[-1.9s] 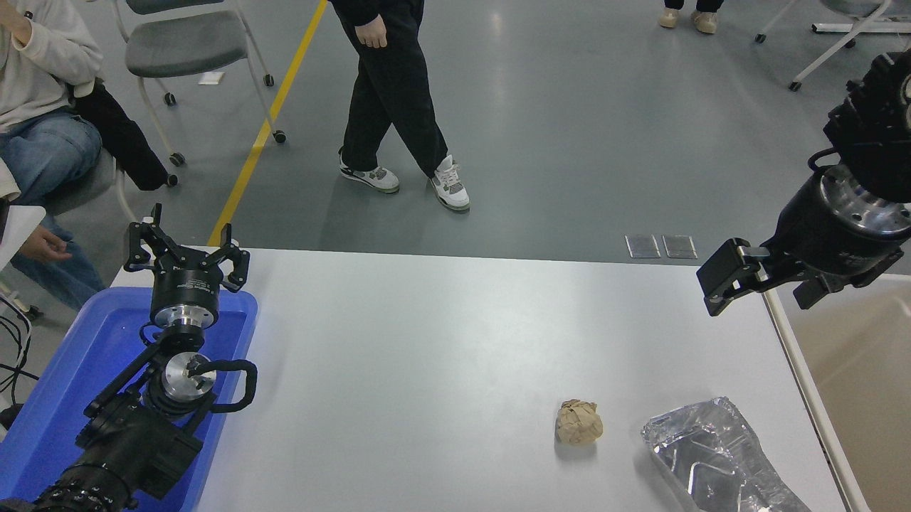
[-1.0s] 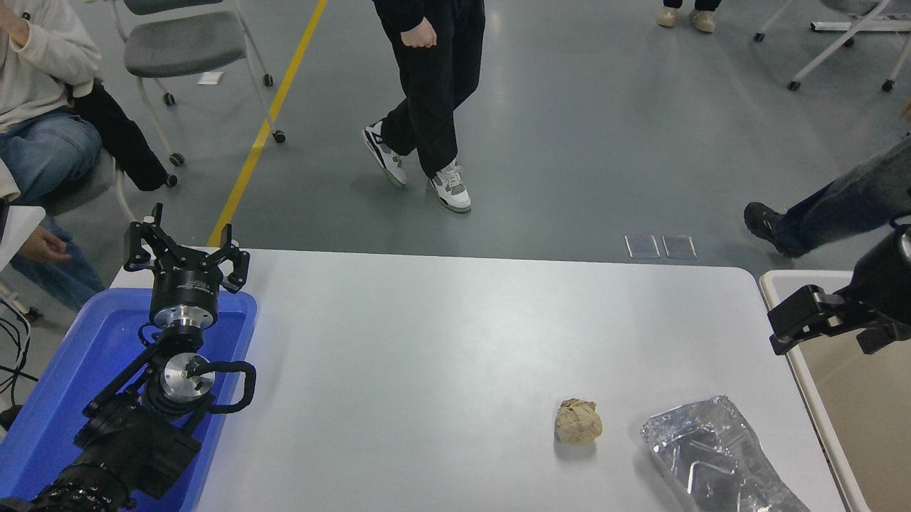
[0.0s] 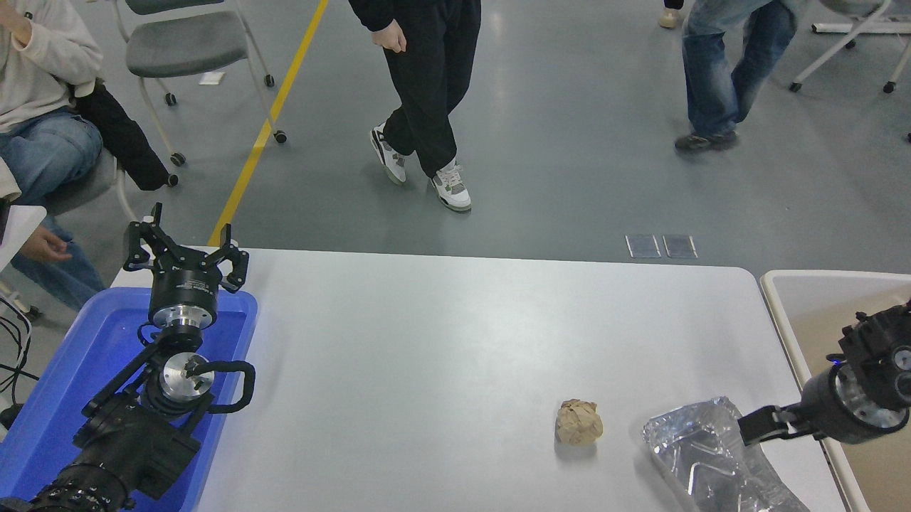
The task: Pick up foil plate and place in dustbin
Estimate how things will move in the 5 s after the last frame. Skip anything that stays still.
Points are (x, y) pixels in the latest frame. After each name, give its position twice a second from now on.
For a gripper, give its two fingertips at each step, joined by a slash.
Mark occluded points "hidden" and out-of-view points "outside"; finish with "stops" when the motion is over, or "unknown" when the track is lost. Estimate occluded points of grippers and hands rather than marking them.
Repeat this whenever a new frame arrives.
crumpled foil plate: (723, 469) (723, 469) (723, 469) (728, 468) (739, 465) (765, 422) (806, 332) (841, 223) (892, 189) (901, 194) (902, 249)
robot's right gripper: (749, 438)/(815, 434) (742, 467)/(802, 457) (748, 474)/(795, 465) (769, 473)/(769, 473) (771, 467)/(771, 467) (805, 415)/(805, 415) (847, 292)/(847, 292) (893, 208)/(893, 208) outside outside outside

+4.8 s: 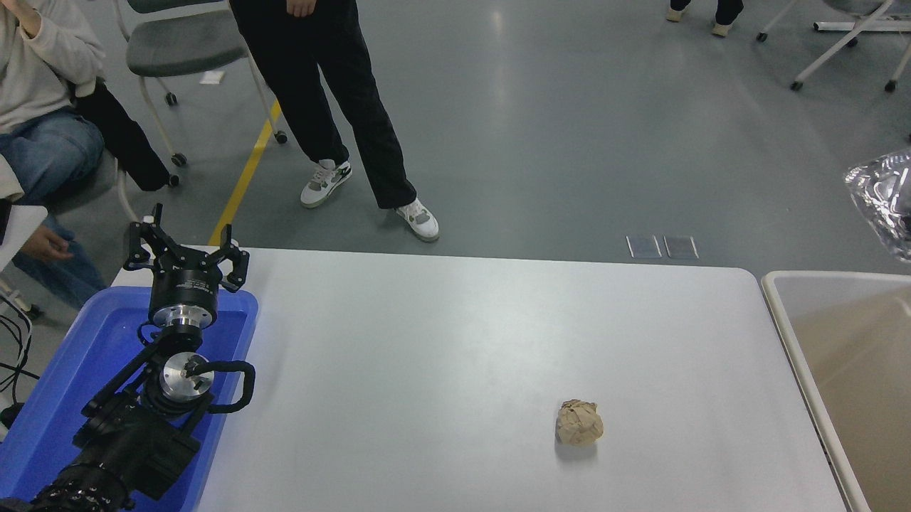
crumpled foil plate: (900, 206) (904, 299) (898, 356) (877, 380) hidden hidden hidden hidden hidden hidden hidden
robot's right gripper: outside outside outside outside outside (884, 214)/(889, 276) (857, 157)/(882, 217) (813, 116)/(853, 169) (724, 71)/(788, 106) (640, 157)/(716, 166) (630, 262)/(711, 257)

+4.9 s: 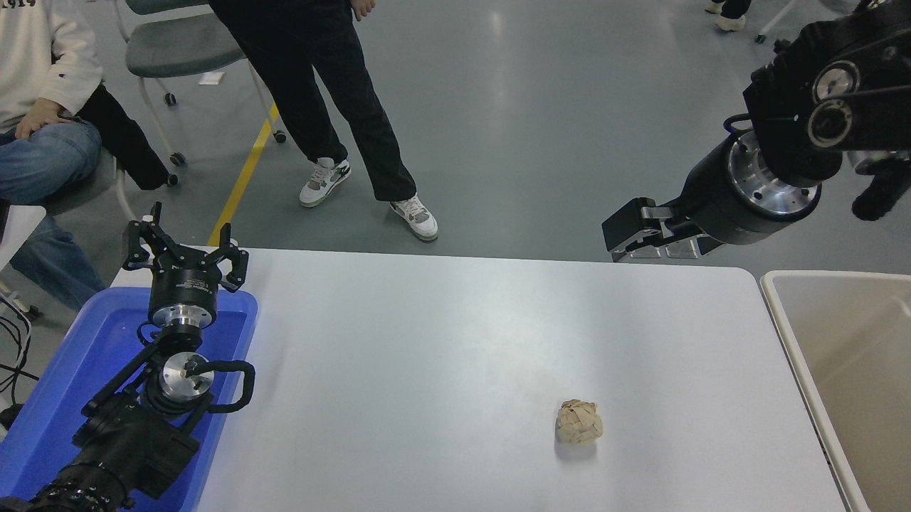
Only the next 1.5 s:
robot's right gripper: (623, 249)/(703, 245) (653, 276)/(737, 268) (653, 283)/(737, 269) (673, 303)/(759, 288)

